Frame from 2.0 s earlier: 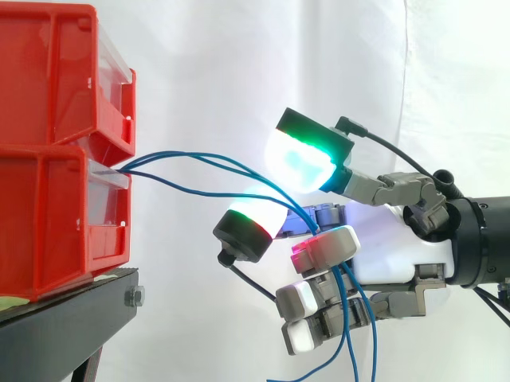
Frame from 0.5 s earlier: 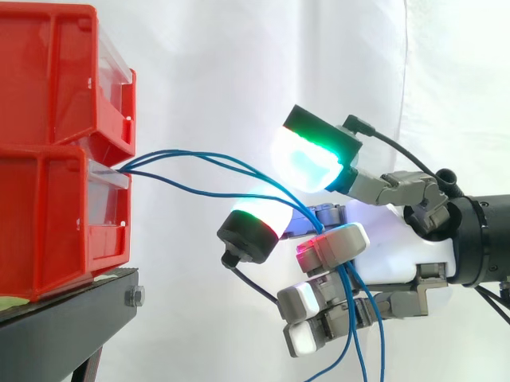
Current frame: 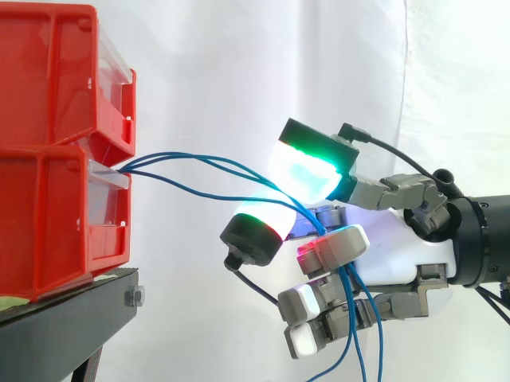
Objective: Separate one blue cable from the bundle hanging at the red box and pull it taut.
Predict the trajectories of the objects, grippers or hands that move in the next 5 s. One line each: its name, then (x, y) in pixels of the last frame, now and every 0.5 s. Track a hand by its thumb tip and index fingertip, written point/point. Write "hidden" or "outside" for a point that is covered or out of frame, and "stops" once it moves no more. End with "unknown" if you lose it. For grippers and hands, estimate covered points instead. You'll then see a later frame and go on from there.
blue cable: (284, 193) (291, 185) (297, 177) (292, 185) (288, 191) (286, 188) (291, 187) (287, 188) (290, 184) (299, 177) (307, 170)
blue cable: (282, 192) (288, 183) (293, 175) (289, 183) (285, 189) (284, 188) (288, 186) (286, 188) (290, 184) (297, 176) (304, 168)
blue cable: (292, 207) (302, 204) (312, 201) (308, 206) (303, 210) (291, 208) (300, 206) (304, 207) (310, 204) (317, 198) (324, 192)
five-fingered robot hand: (291, 187)/(278, 200) (292, 179)/(279, 189) (294, 170)/(279, 177) (291, 176)/(280, 187) (292, 184)/(281, 195) (303, 194)/(283, 199) (303, 182)/(285, 196) (297, 183)/(286, 198) (298, 178)/(288, 192) (305, 170)/(291, 182) (312, 162)/(293, 172)

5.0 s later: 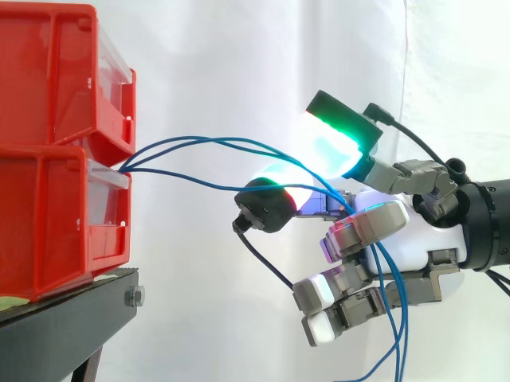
blue cable: (307, 170) (301, 181) (296, 181) (297, 178) (302, 174) (308, 170) (314, 154) (314, 147) (312, 141) (309, 142) (302, 154)
blue cable: (304, 168) (300, 181) (296, 182) (297, 180) (302, 175) (307, 171) (313, 155) (311, 147) (308, 139) (306, 142) (298, 152)
blue cable: (324, 192) (311, 191) (313, 197) (315, 195) (318, 188) (320, 181) (318, 161) (320, 155) (320, 152) (317, 155) (312, 176)
five-fingered robot hand: (312, 162)/(293, 172) (292, 168)/(282, 182) (289, 166)/(278, 187) (291, 164)/(279, 184) (295, 161)/(282, 176) (300, 157)/(286, 169) (311, 132)/(288, 149) (303, 131)/(295, 143) (304, 122)/(295, 137) (291, 126)/(293, 139) (297, 147)/(292, 157)

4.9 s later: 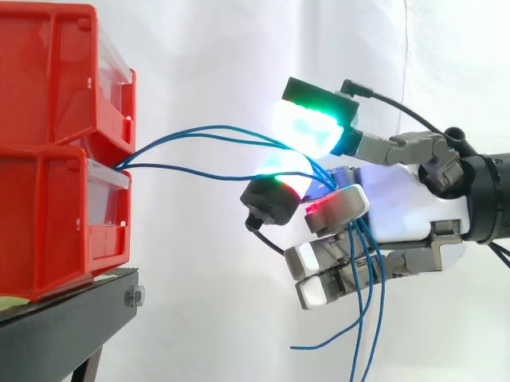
blue cable: (300, 154) (306, 152) (306, 153) (301, 167) (298, 172) (299, 172) (303, 169) (301, 171) (302, 175) (299, 181) (269, 205)
blue cable: (297, 152) (302, 151) (302, 150) (298, 166) (295, 172) (296, 173) (300, 169) (298, 170) (300, 174) (297, 180) (267, 207)
blue cable: (311, 177) (317, 175) (317, 178) (314, 197) (311, 204) (312, 204) (320, 200) (317, 200) (316, 202) (312, 205) (275, 234)
five-fingered robot hand: (292, 143)/(292, 158) (318, 161)/(295, 156) (300, 143)/(296, 156) (298, 157)/(300, 173) (299, 164)/(300, 181) (298, 163)/(299, 181) (295, 156)/(298, 174) (297, 160)/(298, 178) (300, 162)/(297, 184) (290, 171)/(298, 188) (288, 214)/(288, 230)

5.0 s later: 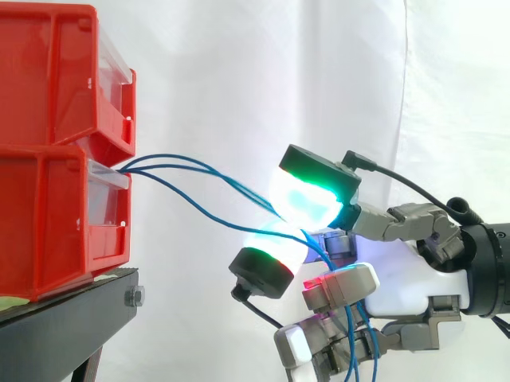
blue cable: (269, 205) (273, 198) (269, 208) (269, 204) (275, 204) (278, 199) (279, 199) (279, 199) (280, 200) stops
blue cable: (275, 234) (277, 231) (276, 231) (276, 231) (282, 226) (283, 219) (283, 217) stops
five-fingered robot hand: (288, 214)/(288, 230) (273, 201)/(286, 228) (280, 216)/(284, 232) (289, 217)/(288, 234) (298, 213)/(292, 230) (301, 207)/(292, 227) (304, 208)/(291, 226) (300, 204)/(288, 227) (304, 215)/(292, 225) (292, 204)/(300, 221) (298, 205)/(295, 222)

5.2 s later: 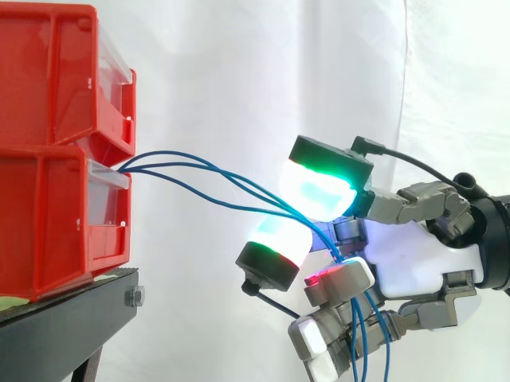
blue cable: (281, 201) (283, 198) (282, 198) (283, 196) (285, 196) (287, 191) (296, 175) (284, 189) (284, 185) (287, 181) (284, 185)
blue cable: (273, 203) (276, 197) (276, 196) (276, 195) (278, 194) (281, 189) (292, 173) (277, 187) (276, 186) (271, 198) (265, 205)
blue cable: (281, 214) (285, 218) (285, 216) (283, 215) (287, 215) (288, 207) (297, 202) (269, 216) (266, 219) (263, 229) (216, 260)
five-fingered robot hand: (300, 205)/(293, 223) (312, 215)/(292, 217) (300, 203)/(288, 212) (305, 208)/(288, 208) (321, 222)/(290, 203) (330, 213)/(283, 198) (329, 189)/(287, 178) (316, 164)/(281, 197) (318, 207)/(283, 197) (314, 207)/(288, 195) (312, 192)/(286, 199)

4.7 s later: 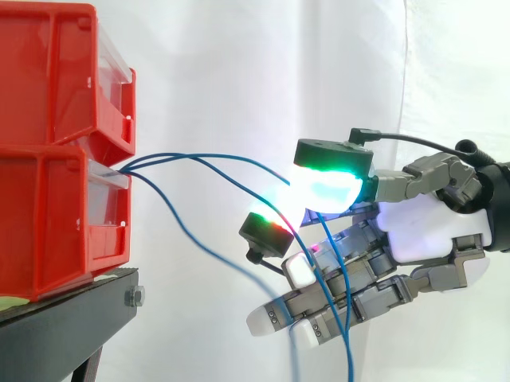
blue cable: (286, 181) (282, 187) (285, 185) (287, 186) (288, 187) (290, 189) (290, 191) (291, 190) (295, 194) (298, 195) (296, 207)
blue cable: (263, 200) (266, 208) (271, 205) (272, 206) (273, 207) (273, 207) (277, 207) (286, 205) (256, 217) (232, 227) (232, 227)
blue cable: (218, 257) (215, 263) (206, 265) (205, 265) (205, 265) stops
five-fingered robot hand: (310, 204)/(287, 196) (314, 185)/(285, 201) (309, 196)/(292, 201) (309, 196)/(293, 201) (308, 195)/(294, 201) (307, 195)/(294, 201) (309, 196)/(296, 205) (307, 193)/(298, 207) (310, 196)/(303, 208) (312, 197)/(306, 206) (323, 217)/(315, 224)

